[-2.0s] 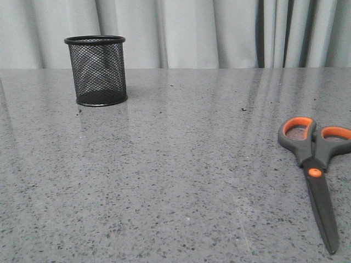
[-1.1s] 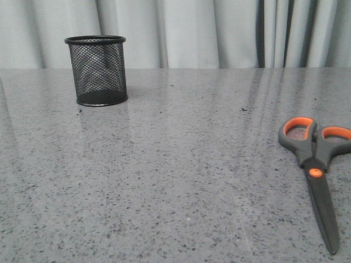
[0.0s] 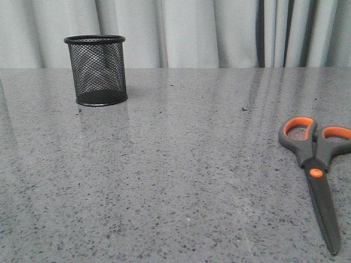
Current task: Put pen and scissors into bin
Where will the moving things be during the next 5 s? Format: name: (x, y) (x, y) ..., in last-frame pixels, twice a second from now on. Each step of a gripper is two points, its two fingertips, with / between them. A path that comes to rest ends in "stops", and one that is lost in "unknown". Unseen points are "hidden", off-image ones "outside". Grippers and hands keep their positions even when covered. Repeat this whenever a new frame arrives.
pink pen: hidden hidden hidden hidden hidden hidden (103, 23) (101, 35) (98, 55) (97, 62) (97, 62)
grey and orange scissors: (316, 167) (316, 167) (316, 167) (316, 167) (316, 167) (316, 167) (316, 167) (316, 167) (316, 167) (316, 167) (326, 166)
robot's left gripper: outside (11, 63)/(36, 52) outside/(22, 100) outside/(18, 127) (9, 134)/(17, 132) outside (131, 13)/(136, 12) (126, 22)/(147, 14) outside stops
robot's right gripper: outside outside outside outside outside outside outside outside outside (281, 138)/(337, 144) (293, 161)/(346, 164)

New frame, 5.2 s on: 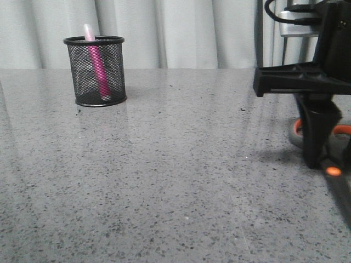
pink pen: (97, 62) (97, 62) (98, 62) (101, 60) (104, 58) stops
grey and orange scissors: (332, 165) hidden hidden hidden hidden (108, 44) stops
robot's right gripper: (309, 169)/(346, 169) (290, 132)/(309, 131) outside outside (92, 30)/(108, 32) outside outside stops

